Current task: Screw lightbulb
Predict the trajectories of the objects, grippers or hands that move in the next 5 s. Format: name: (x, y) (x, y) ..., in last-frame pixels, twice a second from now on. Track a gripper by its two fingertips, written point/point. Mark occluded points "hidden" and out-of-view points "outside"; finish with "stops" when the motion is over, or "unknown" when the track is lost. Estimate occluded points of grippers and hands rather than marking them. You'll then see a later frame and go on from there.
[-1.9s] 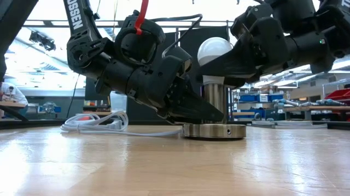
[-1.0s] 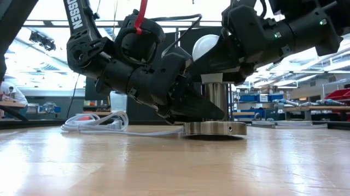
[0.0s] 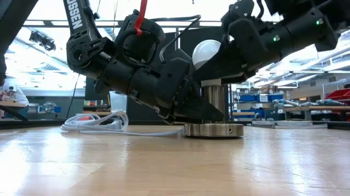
white lightbulb: (211, 65) (211, 64) (211, 63) (212, 62) (211, 63) (211, 63) (211, 64) (211, 65) (211, 67) (216, 65) (219, 64)
robot's right gripper: (193, 78)/(198, 83) (210, 86)/(208, 89) (219, 75)/(214, 82) (228, 75)/(221, 85) (224, 76)/(220, 81) (214, 71)/(210, 76) (207, 82)/(203, 85) (202, 76)/(204, 81) (197, 84)/(205, 90) (202, 77)/(209, 84) (204, 81)/(209, 85)

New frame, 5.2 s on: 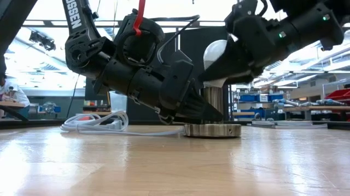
white lightbulb: (219, 65) (215, 61) (216, 56) (215, 59) (212, 65) (212, 66) (208, 67) (208, 72) (215, 100) hidden hidden
metal lamp base with socket: (212, 115) (212, 116) (212, 116) (212, 116) (212, 116) (212, 116) (210, 116) (206, 115) (204, 116) (205, 117) (200, 117)
robot's left gripper: (214, 123)/(222, 119) (214, 123)/(222, 119) (214, 123)/(222, 119) (214, 122)/(222, 118) (214, 122)/(222, 118) (214, 123)/(222, 119) (210, 122)/(219, 119) (205, 122)/(216, 118) (203, 121)/(214, 118) (203, 125)/(215, 121) (203, 121)/(221, 112)
robot's right gripper: (200, 80)/(204, 85) (190, 69)/(193, 76) (192, 44)/(194, 54) (192, 56)/(193, 66) (202, 34)/(202, 50) (239, 50)/(235, 65) (212, 81)/(215, 89) (211, 79)/(214, 87) (213, 85)/(217, 91) (231, 86)/(236, 88) (228, 80)/(233, 82)

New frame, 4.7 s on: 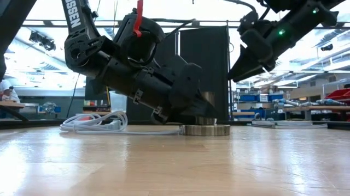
white lightbulb: hidden (215, 118) (224, 118) (235, 119) (232, 119) (227, 119) (227, 118) (230, 96) (244, 48) (247, 28) (212, 38)
metal lamp base with socket: (205, 117) (196, 117) (193, 117) stops
robot's left gripper: (204, 121)/(219, 115) (191, 116)/(207, 110) (183, 93)/(199, 86) (208, 88)/(222, 87) (222, 104)/(235, 106) (214, 122)/(228, 124) (217, 118)/(227, 120) (218, 109)/(225, 110) (232, 44)/(238, 42) (245, 35)/(254, 30) (202, 49)/(208, 43)
robot's right gripper: (228, 79)/(234, 81) (229, 75)/(235, 77) (242, 91)/(250, 92) (254, 92)/(263, 95) (261, 92)/(269, 95) (258, 87)/(267, 90) (257, 86)/(266, 89) (257, 81)/(266, 85) (268, 29)/(272, 44) (287, 12)/(283, 39) (272, 20)/(271, 47)

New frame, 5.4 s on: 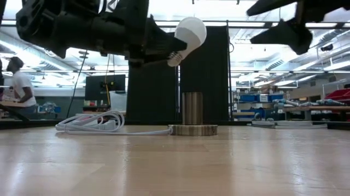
white lightbulb: (188, 40) (193, 45) (199, 53) (195, 62) (192, 66) (191, 68) (189, 69) (191, 69) (193, 69) (193, 69) (189, 71)
robot's left gripper: (182, 51)/(187, 45) (188, 56)/(193, 49) (195, 67)/(201, 62) (194, 76)/(201, 73) (193, 80)/(200, 77) (191, 87)/(198, 86) (189, 82)/(200, 79) (198, 79)/(208, 75) (200, 87)/(211, 83) (198, 83)/(208, 80) (198, 88)/(207, 84)
robot's right gripper: (249, 16)/(252, 42) (220, 65)/(231, 79) (204, 76)/(219, 84) (202, 73)/(217, 82) (202, 76)/(216, 85) (205, 82)/(219, 91) (205, 82)/(219, 91) (205, 81)/(219, 90) (210, 74)/(223, 83) stops

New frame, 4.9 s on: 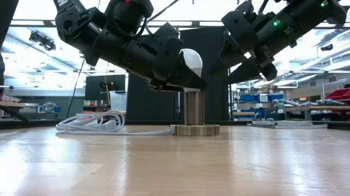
white lightbulb: (189, 71) (188, 71) (189, 70) (195, 72) (201, 73) stops
robot's left gripper: (197, 88)/(207, 84) (197, 89)/(206, 86) (202, 83)/(211, 80) (204, 85)/(213, 84) (202, 88)/(211, 87) (194, 82)/(203, 80) (190, 84)/(198, 82) (187, 86)/(196, 84) (180, 90)/(189, 88) (181, 104)/(189, 102) (190, 107)/(199, 105)
robot's right gripper: (211, 73)/(224, 83) (213, 76)/(225, 85) (213, 76)/(226, 85) (216, 64)/(227, 75) (216, 64)/(227, 75) (219, 64)/(230, 75) stops

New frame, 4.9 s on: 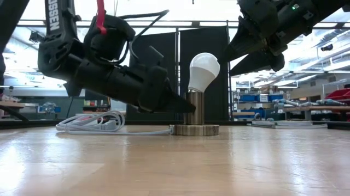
white lightbulb: (202, 73) (206, 72) (206, 72) (206, 72) (204, 71) (201, 71) (199, 70) (192, 73) (193, 72) (194, 72) (197, 71)
robot's left gripper: (187, 108)/(196, 106) (205, 106)/(216, 107) (204, 109)/(212, 110) (204, 110)/(212, 111) (203, 111)/(211, 112) (203, 111)/(211, 112) (203, 112)/(211, 113) (203, 112)/(211, 113) (204, 112)/(212, 114) (207, 111)/(214, 113) (209, 112)/(215, 114)
robot's right gripper: (221, 62)/(230, 73) (221, 62)/(231, 73) (227, 66)/(234, 78) (233, 70)/(239, 81) (234, 84)/(242, 93) (218, 92)/(230, 96) (209, 85)/(221, 91) (209, 86)/(220, 90) (210, 79)/(212, 85) (203, 75)/(203, 84) (196, 86)/(190, 95)

